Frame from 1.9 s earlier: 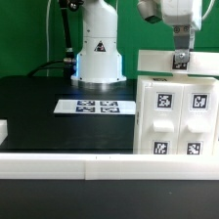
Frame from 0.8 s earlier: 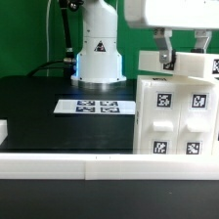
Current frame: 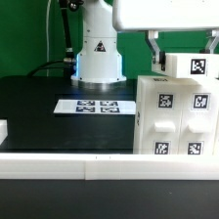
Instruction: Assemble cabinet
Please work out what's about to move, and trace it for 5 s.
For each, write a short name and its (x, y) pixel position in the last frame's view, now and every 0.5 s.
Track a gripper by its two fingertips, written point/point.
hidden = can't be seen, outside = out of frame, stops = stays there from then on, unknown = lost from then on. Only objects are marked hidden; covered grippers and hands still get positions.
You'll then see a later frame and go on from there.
gripper: (165, 62)/(202, 61) (164, 63)/(203, 61) (164, 64)/(199, 61) (170, 65)/(194, 61) (176, 65)/(190, 61) (175, 63)/(195, 57) (178, 52)/(202, 41) (181, 45)/outside (176, 46)/outside (174, 46)/outside (175, 48)/outside

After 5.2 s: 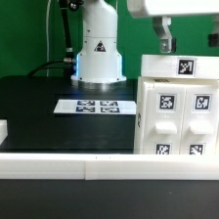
gripper: (173, 50)/(213, 46) (180, 53)/(204, 50) (187, 56)/(192, 54) (186, 65)/(188, 61) (184, 64)/(187, 61) (178, 64)/(191, 62) (169, 64)/(196, 62) (164, 64)/(201, 63) (163, 65)/(202, 63) (164, 66)/(200, 63) (170, 66)/(194, 62)

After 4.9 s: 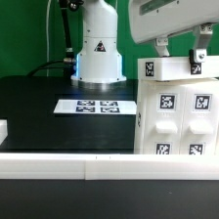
gripper: (169, 66)/(196, 62) (177, 67)/(188, 63) (178, 67)/(189, 62) (183, 54)/(200, 44) (179, 54)/(211, 45) (177, 52)/outside (169, 54)/outside (169, 54)/outside (178, 60)/(216, 55) (181, 60)/(205, 56) (182, 61)/(192, 57)

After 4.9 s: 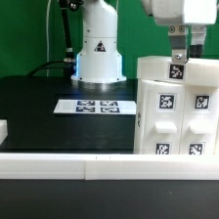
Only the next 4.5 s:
gripper: (182, 61)/(196, 56) (172, 66)/(186, 61) (171, 66)/(188, 61) (172, 65)/(187, 62) (167, 65)/(192, 62) (160, 63)/(196, 62) (161, 63)/(201, 62) (164, 64)/(202, 63) (169, 63)/(201, 63) (178, 63)/(196, 63)

